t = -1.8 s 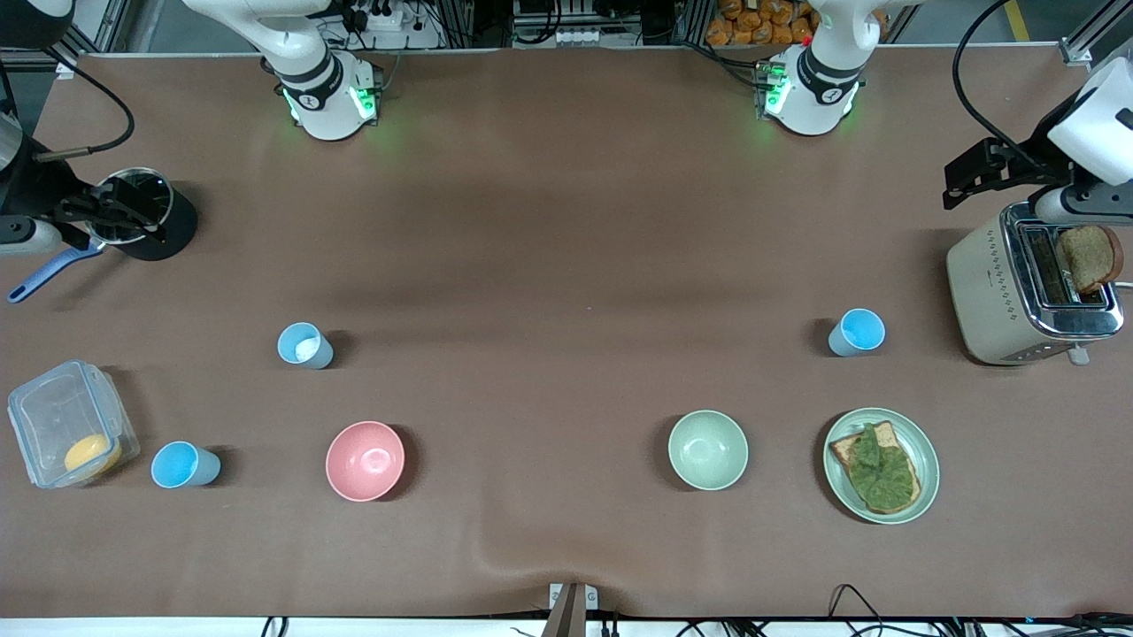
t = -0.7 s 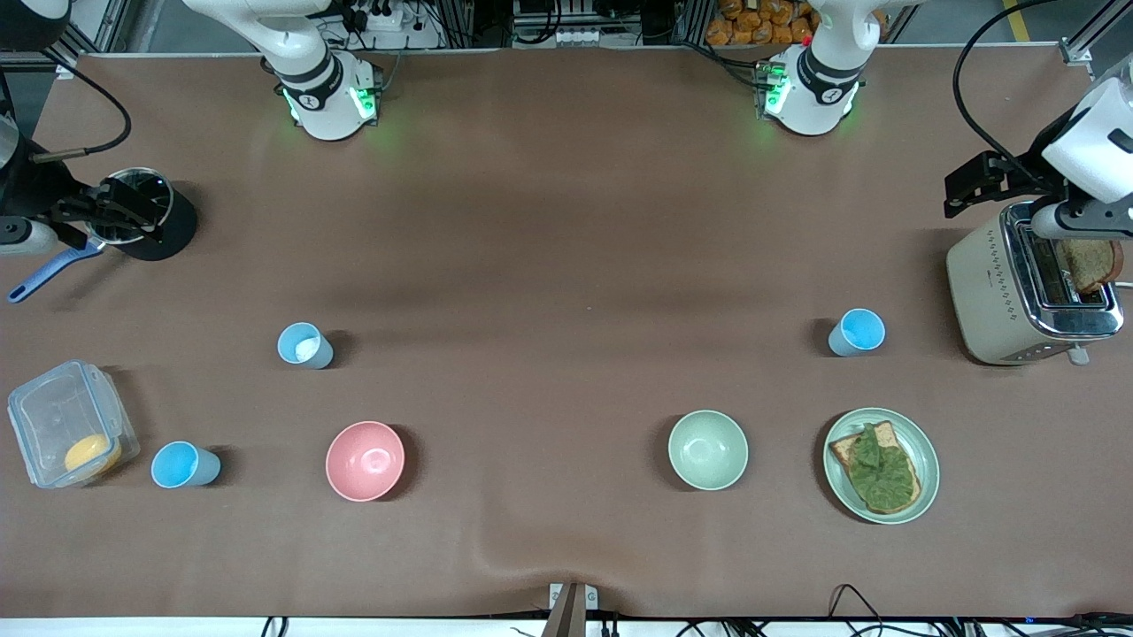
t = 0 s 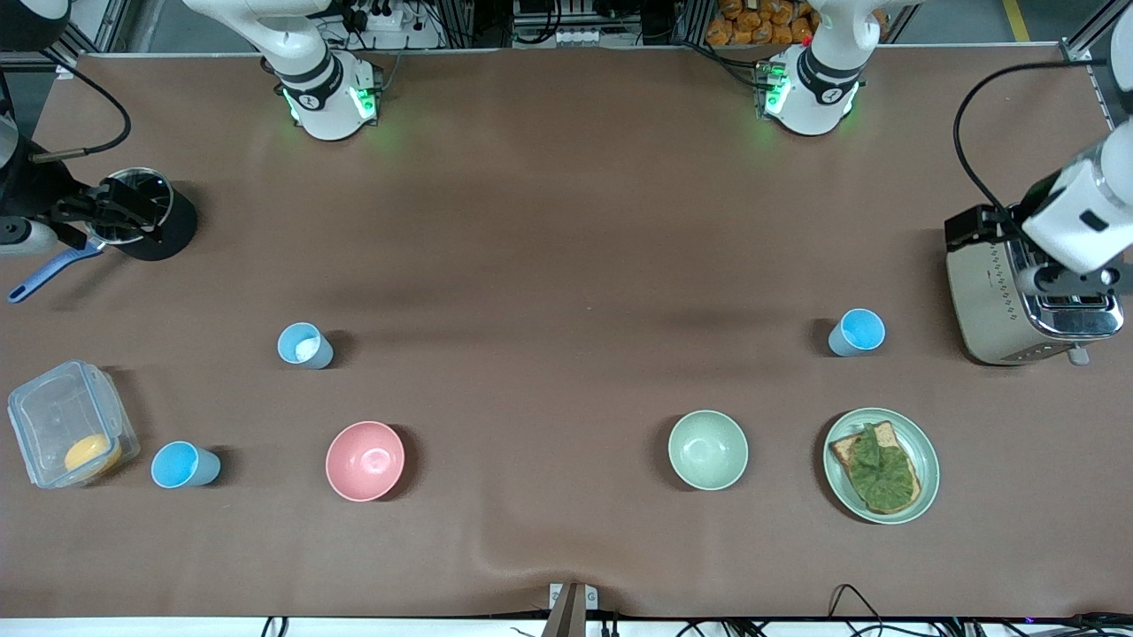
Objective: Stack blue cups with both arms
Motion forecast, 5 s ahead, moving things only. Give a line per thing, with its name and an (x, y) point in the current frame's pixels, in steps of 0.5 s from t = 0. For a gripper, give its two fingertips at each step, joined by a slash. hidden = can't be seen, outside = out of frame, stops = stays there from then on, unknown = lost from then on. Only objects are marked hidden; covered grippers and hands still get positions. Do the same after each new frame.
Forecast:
blue cup: (304, 345) (304, 345) (304, 345) (304, 345) (304, 345) (304, 345) (307, 346) (311, 348) (326, 345) (420, 318) hidden
blue cup: (857, 333) (857, 333) (857, 333) (857, 333) (857, 333) (857, 333) (861, 337) (866, 342) (869, 340) (810, 315) (766, 298)
robot's left gripper: (952, 246)/(1027, 245) (943, 279)/(1013, 277) (947, 259)/(1016, 255) (913, 302)/(969, 297) (880, 317)/(930, 314) (868, 324)/(915, 321) (862, 333)/(900, 330) (877, 337)/(882, 337) (901, 344)/(903, 344) (825, 311)/(827, 310) (774, 293)/(776, 293)
robot's right gripper: (88, 243)/(157, 237) (87, 243)/(157, 237) (86, 243)/(156, 238) (87, 243)/(157, 238) (166, 283)/(227, 276) (256, 332)/(309, 330) (299, 349)/(347, 349) (313, 348)/(341, 348) (332, 343)/(334, 343) (437, 321)/(439, 321) (542, 279)/(543, 279)

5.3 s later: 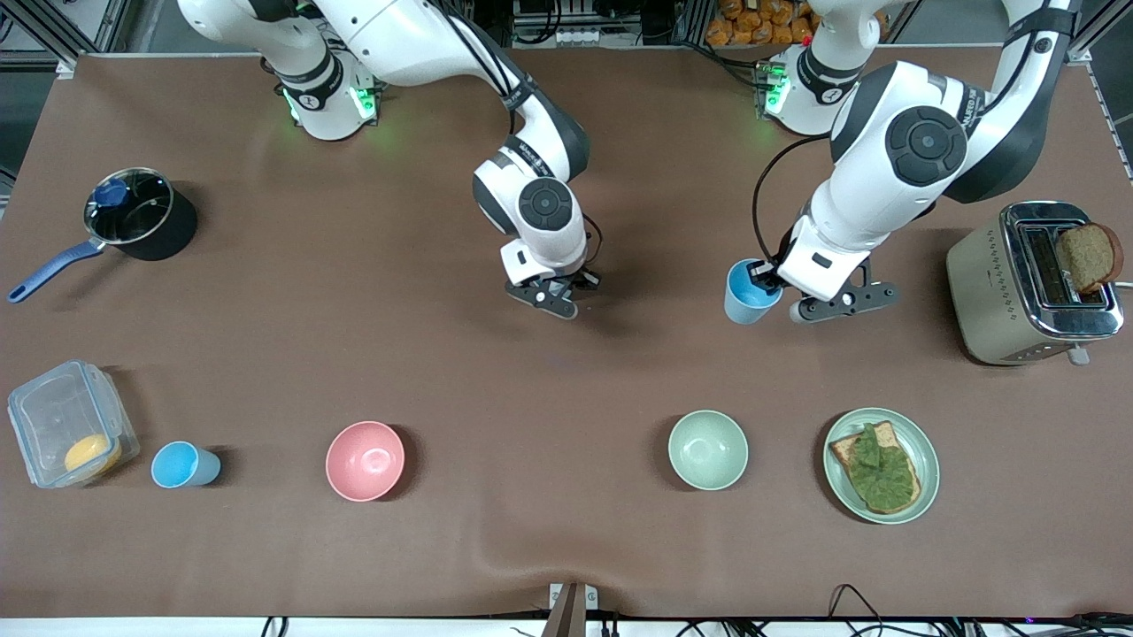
blue cup: (751, 292) (748, 290) (728, 282) (661, 268) (580, 252) (560, 265) stops
robot's left gripper: (770, 291)/(771, 290) (766, 289)/(768, 289) (753, 283)/(755, 283) (668, 253)/(670, 253) (594, 249)/(596, 248) (579, 259)/(580, 259) (572, 260)/(573, 260) (570, 267)/(579, 265) (553, 284)/(597, 274) (656, 325)/(710, 310) (811, 336)/(873, 319)
robot's right gripper: (566, 284)/(568, 285) (559, 285)/(580, 294) (516, 285)/(564, 303) (386, 318)/(440, 332) (229, 325)/(286, 329) (129, 287)/(193, 290) (128, 274)/(191, 274) (124, 269)/(188, 268) (119, 261)/(183, 259) stops

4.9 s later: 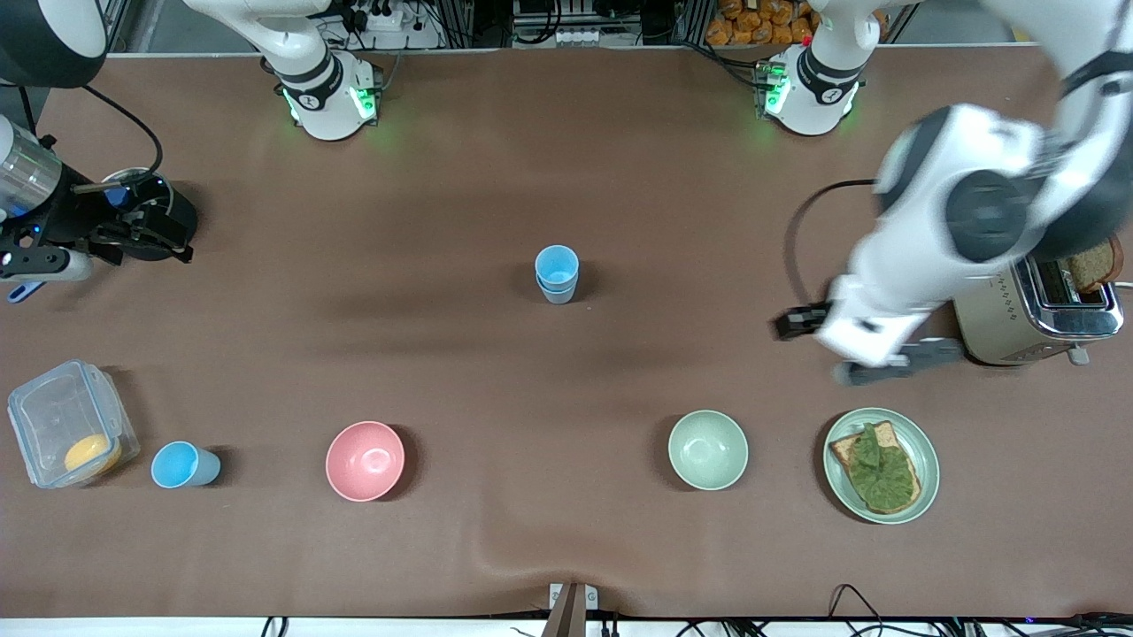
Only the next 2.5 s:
robot's left gripper: (783, 336)/(844, 319) (889, 292)/(958, 277) (939, 223)/(1015, 215) (978, 196)/(1052, 190) (963, 195)/(1038, 190) (952, 205)/(1025, 201)

